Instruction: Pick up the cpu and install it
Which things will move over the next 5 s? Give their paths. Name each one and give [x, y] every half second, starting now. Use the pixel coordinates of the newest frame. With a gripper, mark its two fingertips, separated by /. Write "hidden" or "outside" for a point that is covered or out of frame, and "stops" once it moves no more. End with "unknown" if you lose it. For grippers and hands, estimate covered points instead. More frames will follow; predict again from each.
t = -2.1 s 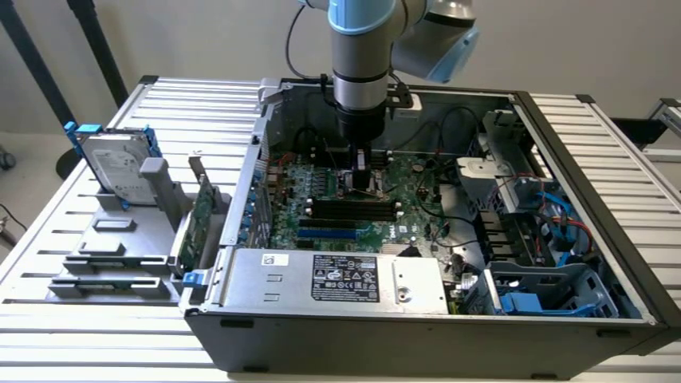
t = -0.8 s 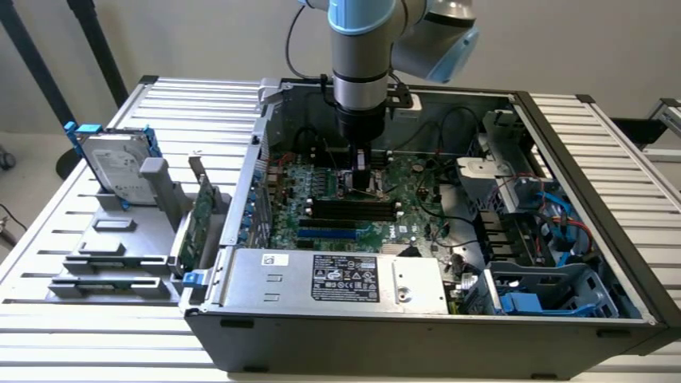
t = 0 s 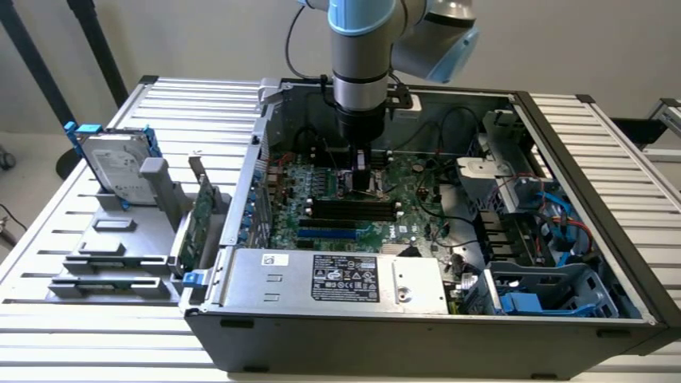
gripper: [360, 199]/[358, 178] [360, 197]/[358, 176] [360, 192]/[359, 171] [356, 187]/[355, 171] [349, 183]/[349, 174] [341, 179]/[341, 178] [337, 177]/[337, 177] [337, 177]/[337, 177] [337, 177]/[337, 177] [337, 177]/[337, 177] [343, 177]/[343, 177]

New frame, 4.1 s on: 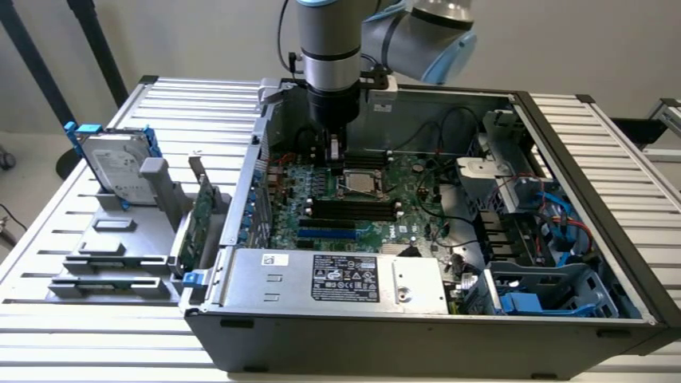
gripper: [337, 177]/[337, 177] [337, 177]/[337, 177] [345, 177]/[345, 177] [357, 172]/[357, 172] [370, 166]/[370, 166] [384, 160]/[384, 160] [398, 156]/[398, 156] [411, 156]/[411, 155] [423, 157]/[423, 157] [428, 161]/[428, 161] [427, 164]/[427, 164]

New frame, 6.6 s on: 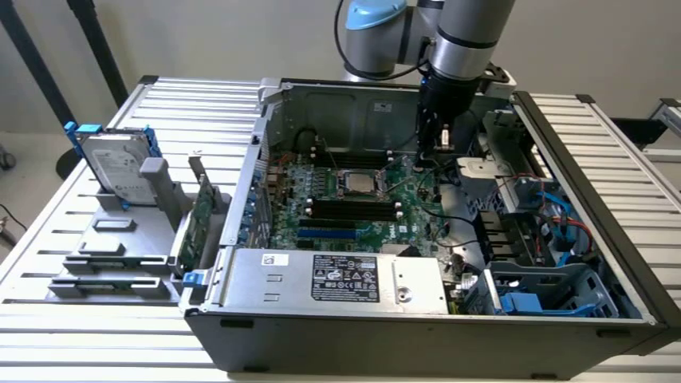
metal CPU socket lever: [396, 185] [392, 182] [387, 179] [383, 176] [379, 173] [375, 173] [372, 174] [370, 175] [367, 176] [364, 178] [362, 181]
gripper: [421, 169]/[421, 168] [419, 169]/[419, 169] [413, 168]/[413, 168] [402, 167]/[402, 167] [393, 167]/[393, 167] [385, 168]/[385, 167] [376, 168]/[376, 168] [368, 169]/[368, 168] [359, 168]/[359, 168] [352, 169]/[352, 168] [348, 170]/[348, 170]

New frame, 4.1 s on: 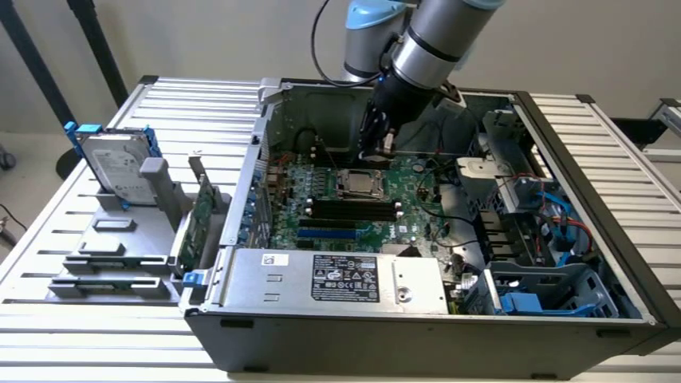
metal CPU socket lever: [366, 177] [364, 179] [362, 181] [361, 183] [360, 185] [359, 187] [359, 189] [359, 191] stops
gripper: [357, 168]/[357, 168] [351, 169]/[351, 169] [347, 170]/[347, 170] [342, 173]/[342, 173] [338, 177]/[338, 176] [339, 178]/[339, 178] [339, 179]/[339, 179] [339, 183]/[339, 182] stops

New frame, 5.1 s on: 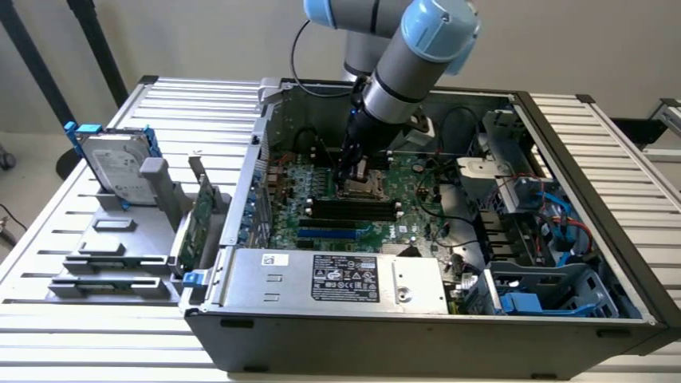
gripper: [339, 185]/[338, 185] [337, 182]/[337, 181] [333, 179]/[333, 179] [329, 176]/[329, 176] [328, 175]/[328, 174] [328, 175]/[328, 174] [328, 175]/[328, 174] [327, 175]/[327, 174] [320, 174]/[320, 174] [316, 173]/[316, 172] [315, 171]/[315, 171]

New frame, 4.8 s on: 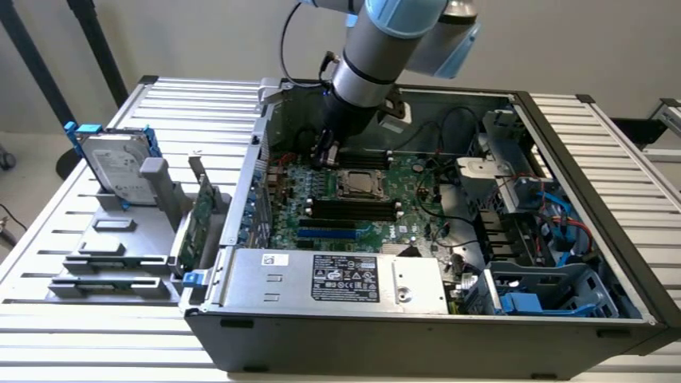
gripper: [316, 172]/[316, 171] [315, 171]/[315, 170] [314, 168]/[314, 168] [313, 161]/[313, 160] [312, 154]/[312, 154] stops

